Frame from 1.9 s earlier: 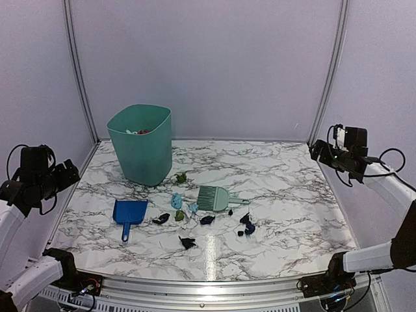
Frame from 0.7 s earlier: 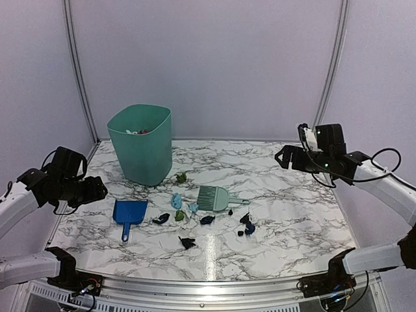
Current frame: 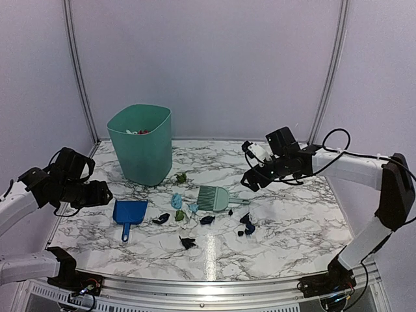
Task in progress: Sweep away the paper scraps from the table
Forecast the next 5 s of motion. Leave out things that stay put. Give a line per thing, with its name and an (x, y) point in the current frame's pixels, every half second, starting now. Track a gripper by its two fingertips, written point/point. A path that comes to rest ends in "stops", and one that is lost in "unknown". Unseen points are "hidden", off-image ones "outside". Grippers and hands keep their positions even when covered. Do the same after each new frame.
mint green hand brush: (217, 199) (217, 199) (217, 199) (217, 198) (217, 195) (217, 184) (212, 160) (190, 137) (164, 126) (163, 125) (162, 122)
robot's left gripper: (93, 199)/(111, 196) (93, 197)/(112, 194) (95, 199)/(114, 196) (95, 199)/(114, 197) (96, 200)/(115, 197) (96, 200)/(115, 197) (102, 194)/(121, 191) (129, 163)/(142, 152) (144, 149)/(151, 135) (151, 141)/(155, 132) (155, 134)/(156, 133)
robot's right gripper: (242, 183)/(257, 171) (235, 198)/(242, 185) (234, 205)/(238, 195) (235, 204)/(236, 201) (236, 202)/(236, 201) (236, 194)/(237, 192) (233, 172)/(235, 170) (209, 156)/(211, 154) (183, 148)/(185, 147) (180, 148)/(182, 146) (179, 148)/(181, 146)

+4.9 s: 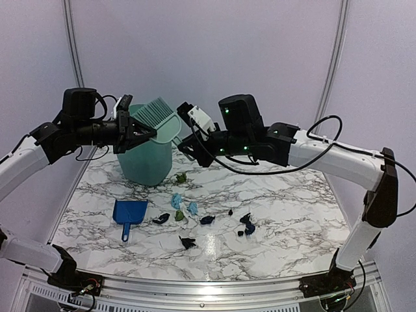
mint green hand brush: (162, 124) (165, 101) (168, 79) (174, 74) (178, 81) (177, 83) (176, 84) (176, 86) (181, 101) (209, 124) (236, 146)
large black paper scrap: (187, 242) (196, 243) (205, 244) (210, 244) stops
robot's left gripper: (156, 134)/(156, 133) (154, 123)/(155, 122) (156, 84)/(156, 83) (165, 84)/(165, 82) (172, 94)/(172, 93) (170, 95)/(170, 94) (169, 96)/(169, 94) (168, 98)/(168, 97) (154, 121)/(158, 109) (109, 174)/(125, 167) (106, 218)/(126, 218)
robot's right gripper: (179, 148)/(181, 146) (179, 143)/(197, 130) (226, 86)/(238, 96) (211, 85)/(212, 98) (203, 81)/(202, 90) (200, 83)/(199, 89) (196, 87)/(196, 93) (194, 93)/(194, 94) (200, 104)/(200, 105) (237, 125)/(238, 125) (244, 146)/(245, 146)

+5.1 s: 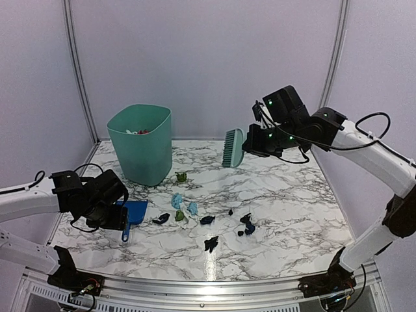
mint green hand brush: (237, 148) (237, 151) (237, 151) (237, 152) (238, 153) (233, 148) (199, 151) (186, 162) (205, 178) (226, 175) (222, 174)
blue dustpan: (129, 215) (129, 215) (129, 215) (129, 215) (131, 210) (132, 202) (134, 182) (139, 179) (143, 183) (157, 197) (159, 209)
green paper scrap: (181, 177) (181, 177) (181, 177) (181, 177) (181, 177) (181, 177) (181, 177) (181, 177) (209, 184) stops
robot's left gripper: (106, 221)/(126, 223) (110, 231)/(128, 232) (113, 229)/(130, 230) (117, 230)/(130, 231) (125, 229)/(128, 230) (123, 220)/(126, 220) (121, 200)/(124, 201) (122, 197)/(125, 198) (123, 201)/(126, 202) (137, 211)/(140, 213) (140, 220)/(143, 221)
robot's right gripper: (244, 147)/(245, 147) (244, 149)/(245, 149) (244, 150)/(245, 150) (244, 150)/(245, 150) (244, 154)/(245, 154) (243, 148)/(244, 149) (205, 150)/(206, 151) (192, 156)/(193, 157) (213, 174)/(213, 175) (236, 174)/(237, 175) (229, 145)/(230, 146)

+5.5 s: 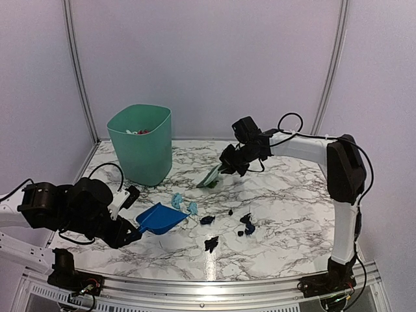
mint green hand brush: (213, 175) (240, 189) (254, 168) (269, 167) (272, 177) (265, 201) (265, 203) (272, 203) (269, 207) (257, 213) (246, 217)
blue dustpan: (159, 220) (162, 231) (166, 236) (166, 240) (179, 249) (191, 256) (194, 256) (189, 258) (194, 258) (201, 255) (206, 251)
green paper scrap: (212, 184) (239, 199) (244, 202) (244, 202) (244, 202) (244, 202) (244, 202) (244, 202) (244, 202) (242, 203) (239, 205)
large black paper scrap: (211, 244) (211, 244) (211, 244) (211, 244) (211, 244) (213, 243) (213, 242) (215, 243) (215, 243) (218, 240) (224, 238)
navy paper scrap: (250, 229) (250, 229) (250, 229) (250, 229) (250, 229) (250, 229) (250, 229) (250, 229) (250, 229) (249, 234) (249, 239)
dark crumpled paper scrap: (245, 219) (245, 219) (245, 219) (245, 219) (245, 219) (245, 219) (245, 219) (245, 219) (245, 219) (241, 221) (230, 225)
white paper scrap: (256, 214) (256, 214) (256, 214) (256, 214) (256, 214) (256, 214) (256, 214) (258, 215) (257, 217) (251, 222) (240, 229)
robot's left gripper: (137, 234)/(140, 236) (138, 244)/(141, 246) (141, 247)/(144, 249) (142, 248)/(145, 250) (154, 258)/(156, 261) (170, 262)/(172, 265) (171, 263)/(173, 266) (163, 265)/(165, 268) (170, 265)/(172, 268) (176, 260)/(178, 263) (182, 257)/(184, 260)
robot's right gripper: (220, 169)/(221, 170) (249, 186)/(250, 187) (258, 159)/(259, 159) (277, 165)/(278, 164) (280, 173)/(281, 172) (268, 198)/(268, 197) (271, 203)/(272, 202) (279, 195)/(280, 195) (271, 202)/(272, 202) (258, 211)/(259, 210) (249, 214)/(250, 213)

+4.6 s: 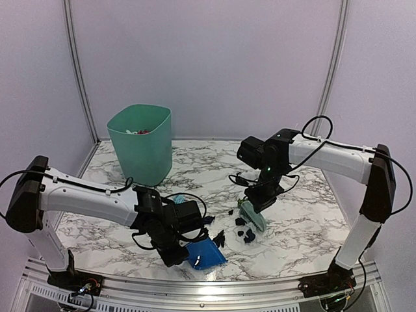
mint green hand brush: (254, 214) (243, 218) (237, 223) (236, 229) (242, 226) (255, 212) (253, 226) (241, 233) (239, 225) (251, 215) (243, 235)
blue dustpan: (202, 253) (208, 250) (211, 248) (211, 249) (210, 249) (208, 250) (206, 251) (209, 250) (210, 250) (203, 252) (201, 253)
green paper scrap: (242, 203) (239, 206) (232, 210) (226, 216) (225, 222) (227, 227) (227, 227) (220, 225) stops
large black paper scrap: (219, 239) (226, 238) (221, 237) (215, 244) (213, 248) (210, 249) (209, 250) (210, 250) (206, 251) (197, 253) (193, 253)
navy paper scrap: (249, 236) (250, 240) (247, 243) (248, 243) hidden (245, 241) (241, 243) (231, 248) (230, 248) (222, 251) (217, 252)
dark crumpled paper scrap: (240, 222) (226, 226) (218, 227) (213, 231) (209, 235) (206, 237) (204, 238) (205, 238) (204, 241) (197, 243) (194, 244)
small dark paper ball: (240, 233) (233, 236) (225, 237) (220, 246) (219, 251) (217, 252) (215, 253) (217, 253) (212, 255) (202, 257) (198, 258)
tiny black paper scrap: (231, 213) (226, 213) (224, 213) (220, 215) (218, 218) stops
white paper scrap: (248, 224) (237, 231) (228, 233) (223, 242) (223, 247) (221, 248) (219, 249) (221, 249) (217, 250) (207, 253) (203, 254)
robot's left gripper: (177, 259)/(179, 262) (183, 257)/(185, 260) (186, 255)/(188, 257) (186, 255)/(188, 258) (186, 255)/(188, 258) (182, 259)/(184, 262) (180, 260)/(182, 263) (185, 259)/(187, 261) (187, 259)/(189, 262) (176, 262)/(178, 265) (174, 262)/(176, 265)
robot's right gripper: (256, 212)/(256, 212) (247, 215)/(248, 214) (243, 218)/(244, 218) (241, 225)/(242, 224) (246, 219)/(247, 219) (266, 204)/(267, 204) (267, 222)/(268, 221) (246, 228)/(246, 227) (247, 221)/(248, 220) (262, 203)/(263, 203) (249, 234)/(249, 234)

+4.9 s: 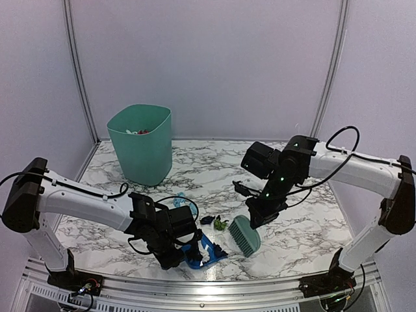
mint green hand brush: (246, 234) (229, 240) (224, 236) (245, 206) (270, 178) (279, 179) (275, 176) (271, 177) stops
blue dustpan: (201, 253) (202, 252) (202, 252) (202, 243) (204, 218) (193, 169) (173, 126) (164, 103) (158, 94) (152, 86) (149, 78)
large black paper scrap: (194, 253) (190, 253) (188, 252) (188, 244) (191, 218) (182, 170) (163, 126) (153, 105) (145, 108) (136, 119) hidden
navy paper scrap: (219, 252) (208, 253) (205, 255) (209, 247) (214, 222) (201, 171) (178, 125) (165, 102) hidden hidden hidden
dark crumpled paper scrap: (194, 244) (192, 245) (190, 245) (191, 236) (193, 210) (183, 162) (164, 120) (153, 100) hidden hidden hidden
small dark paper ball: (199, 258) (193, 257) (190, 256) (191, 248) (193, 224) (183, 175) (164, 132) hidden hidden hidden hidden
white paper scrap: (204, 253) (197, 254) (195, 254) (196, 246) (199, 222) (189, 171) (169, 127) (158, 105) hidden hidden (138, 120)
robot's left gripper: (174, 262)/(176, 265) (175, 262)/(177, 265) (176, 262)/(178, 265) (176, 257)/(179, 259) (179, 237)/(182, 239) (172, 188)/(175, 190) (157, 144)/(161, 145) (152, 120)/(155, 119) (151, 109)/(154, 107) (150, 103)/(151, 100) (150, 93)/(150, 90)
robot's right gripper: (252, 227)/(253, 226) (234, 238)/(235, 237) (234, 226)/(235, 226) (258, 198)/(259, 198) (279, 176)/(280, 176) (286, 179)/(287, 179) (282, 175)/(283, 175) (279, 176)/(280, 176) stops

